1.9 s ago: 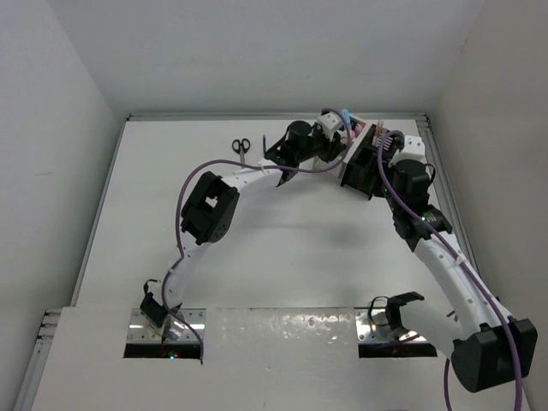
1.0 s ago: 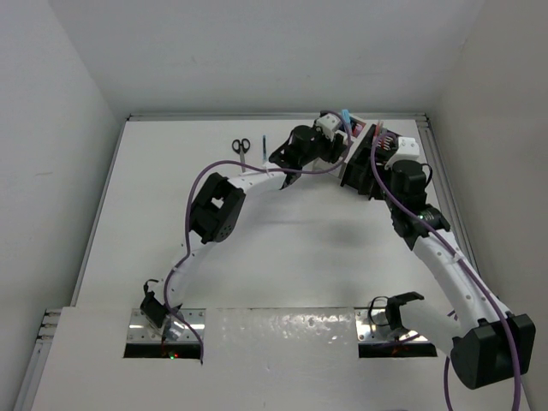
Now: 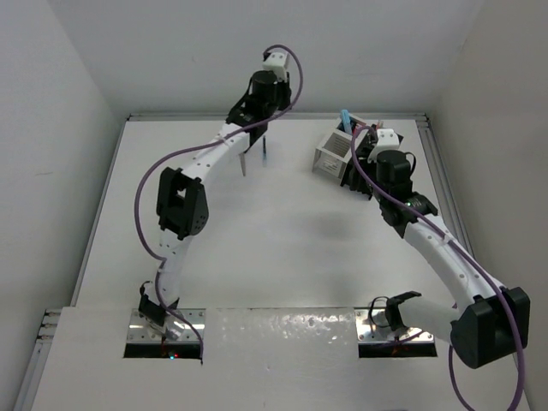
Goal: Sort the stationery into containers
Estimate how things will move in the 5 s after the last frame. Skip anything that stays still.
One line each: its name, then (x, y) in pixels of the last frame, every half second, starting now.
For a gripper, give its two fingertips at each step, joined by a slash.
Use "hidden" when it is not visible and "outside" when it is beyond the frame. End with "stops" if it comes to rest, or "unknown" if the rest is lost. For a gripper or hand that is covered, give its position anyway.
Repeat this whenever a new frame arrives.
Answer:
thin blue pen: (265, 150) (265, 150) hidden hidden (285, 75) (309, 99) (315, 104) (352, 106) hidden hidden hidden
robot's left gripper: (288, 92)/(293, 92) (261, 141)/(277, 142) (265, 152)/(272, 153) (264, 153)/(266, 154) (280, 84)/(282, 85) (306, 108)/(308, 110) (312, 113)/(313, 114) (283, 109)/(304, 131) (217, 129)/(245, 140) (215, 136)/(244, 144) (224, 160)/(243, 161)
robot's right gripper: (352, 172)/(366, 172) (346, 168)/(362, 168) (347, 171)/(364, 170) (346, 168)/(364, 167) (322, 114)/(340, 117) (318, 96)/(330, 101) (316, 102)/(319, 104) (339, 104)/(340, 104) (382, 114)/(383, 114) (381, 121)/(382, 121) (372, 126)/(393, 127)

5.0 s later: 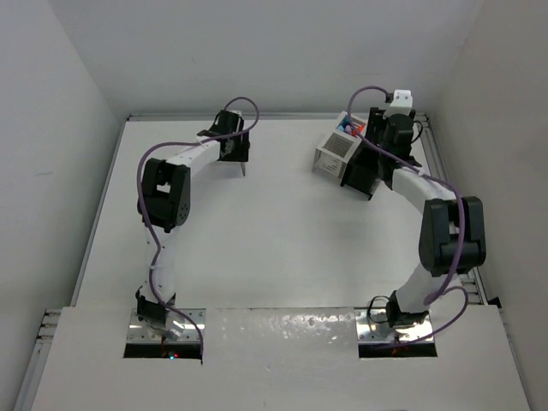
black-handled scissors: (241, 154) (241, 154) (245, 156) (242, 172) (244, 176) (249, 173) (255, 170) (264, 166) (290, 138) hidden hidden
robot's left gripper: (226, 158)/(243, 159) (239, 158)/(249, 159) (243, 161)/(245, 161) (236, 178)/(237, 179) (239, 180)/(240, 182) (244, 178)/(246, 180) (251, 173)/(253, 175) (256, 175)/(258, 177) (229, 126)/(254, 138) (189, 148)/(217, 151) (183, 151)/(211, 153)
robot's right gripper: (374, 121)/(395, 123) (367, 123)/(388, 124) (346, 125)/(369, 122) (292, 153)/(308, 150) (276, 168)/(287, 170) (263, 168)/(277, 172) (259, 164)/(272, 170) (265, 155)/(266, 155) (289, 123)/(290, 123) (372, 113)/(373, 113) (377, 142)/(379, 142)

